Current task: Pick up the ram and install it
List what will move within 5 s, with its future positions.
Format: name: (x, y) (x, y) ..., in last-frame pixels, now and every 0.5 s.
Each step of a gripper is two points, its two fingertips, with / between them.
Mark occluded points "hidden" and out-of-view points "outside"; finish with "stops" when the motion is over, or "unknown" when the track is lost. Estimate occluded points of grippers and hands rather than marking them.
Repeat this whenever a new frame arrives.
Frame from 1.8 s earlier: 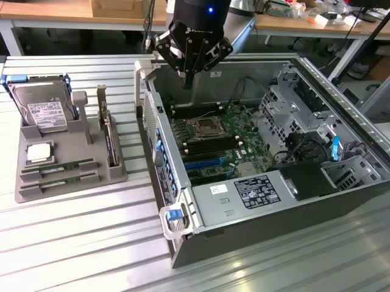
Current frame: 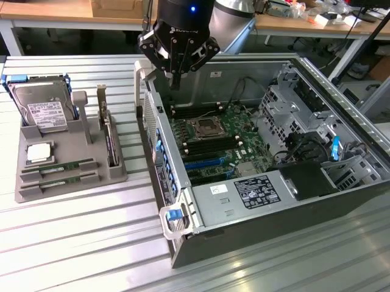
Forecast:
gripper: (176, 87)/(175, 87) (174, 87)/(174, 87) (173, 87)/(173, 87) (172, 87)/(172, 87) (170, 88)/(170, 88) (168, 88)/(168, 88) (167, 88)/(167, 88) (165, 88)/(165, 88) (164, 88)/(164, 88) (162, 88)/(162, 88) (160, 88)/(160, 88)

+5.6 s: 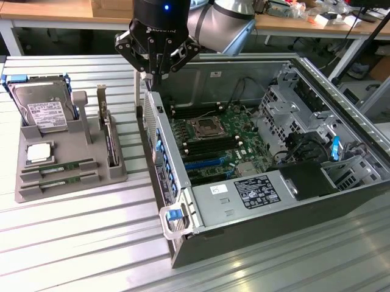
gripper: (158, 88)/(157, 88) (156, 88)/(156, 88) (155, 89)/(155, 89) (154, 89)/(153, 89) (151, 89)/(151, 89) (150, 89)/(150, 89) (148, 89)/(148, 89) (146, 89)/(146, 89) stops

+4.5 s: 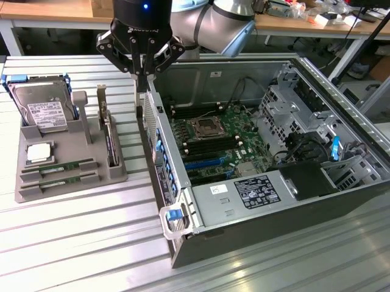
gripper: (144, 89)/(143, 89) (143, 90)/(143, 90) (141, 90)/(141, 90) (139, 90)/(139, 90) (136, 90)/(136, 90) (135, 90)/(134, 90) (133, 91)/(133, 91) (132, 91)/(132, 91) (130, 91)/(130, 91) stops

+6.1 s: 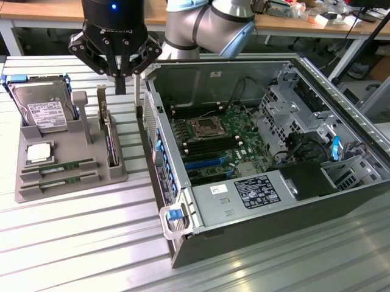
gripper: (123, 91)/(123, 91) (120, 91)/(120, 91) (119, 92)/(118, 92) (116, 92)/(116, 92) (113, 92)/(112, 92) (111, 92)/(110, 92) (108, 92)/(108, 92) (104, 93)/(103, 93) (99, 93)/(99, 93) (96, 93)/(95, 93) (90, 93)/(90, 93)

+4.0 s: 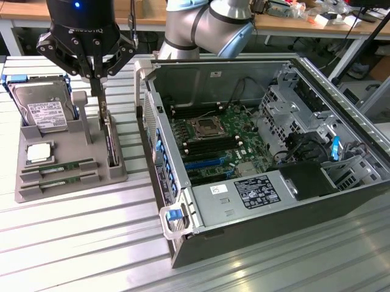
gripper: (99, 93)/(99, 93) (96, 93)/(95, 93) (90, 93)/(90, 93) (85, 94)/(84, 94) (80, 94)/(80, 94) stops

